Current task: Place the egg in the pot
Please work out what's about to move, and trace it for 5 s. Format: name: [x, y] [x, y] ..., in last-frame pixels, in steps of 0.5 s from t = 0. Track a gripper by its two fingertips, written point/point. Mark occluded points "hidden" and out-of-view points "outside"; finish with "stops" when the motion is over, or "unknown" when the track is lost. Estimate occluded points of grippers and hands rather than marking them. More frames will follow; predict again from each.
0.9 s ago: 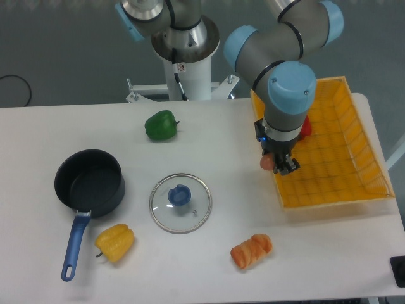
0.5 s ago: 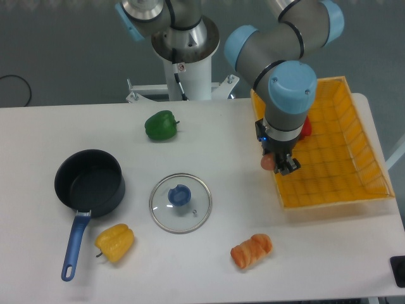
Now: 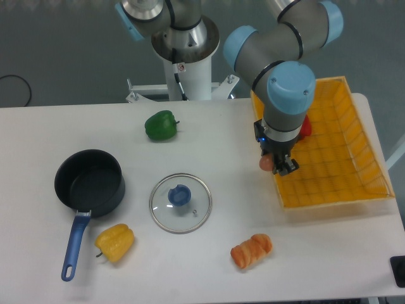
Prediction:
brown egg: [268, 163] [238, 168] [195, 172] [137, 175] [101, 173] [96, 176] [96, 182] [96, 187] [93, 187] stops
gripper: [274, 169]/[265, 157] [257, 172]/[247, 160] [201, 183]/[191, 172] [144, 186]/[134, 174] [103, 185]/[92, 174] [98, 189]/[88, 180] [96, 194]/[87, 186] [98, 202]/[90, 193] [94, 203]/[86, 194] [89, 201]/[81, 192] [91, 201]/[83, 193]

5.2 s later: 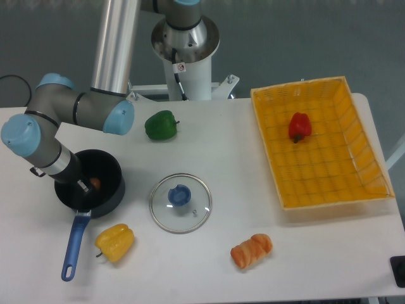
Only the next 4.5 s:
brown egg: [90, 186] [91, 186] [93, 189] [95, 192] [97, 195] [97, 196] [96, 195] [95, 192] [93, 189] [92, 189]
gripper: [91, 202]/[83, 193] [92, 202]/[83, 193] [93, 205]/[81, 192] [92, 204]/[79, 190] [89, 200]/[76, 186] [95, 190]/[82, 176] [140, 181]/[122, 166] [209, 173]/[184, 151] [258, 165]/[233, 141] [275, 178]/[254, 151]

